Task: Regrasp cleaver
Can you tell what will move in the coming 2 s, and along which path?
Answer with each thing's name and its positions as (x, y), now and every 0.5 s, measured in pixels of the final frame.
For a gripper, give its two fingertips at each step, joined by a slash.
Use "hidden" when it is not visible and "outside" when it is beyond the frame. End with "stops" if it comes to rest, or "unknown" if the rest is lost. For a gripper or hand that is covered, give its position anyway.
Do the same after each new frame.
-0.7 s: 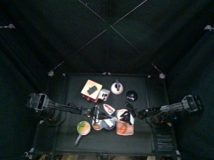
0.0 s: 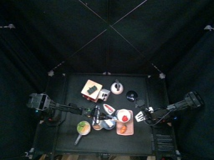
robot's left gripper: (108, 117)/(107, 120) (109, 118)/(108, 121) (110, 118)/(110, 122) (112, 119)/(111, 122) (114, 118)/(113, 122)
robot's right gripper: (135, 115)/(140, 112) (134, 120)/(138, 116) (130, 125)/(131, 120) (127, 128)/(128, 122) (127, 124)/(127, 123)

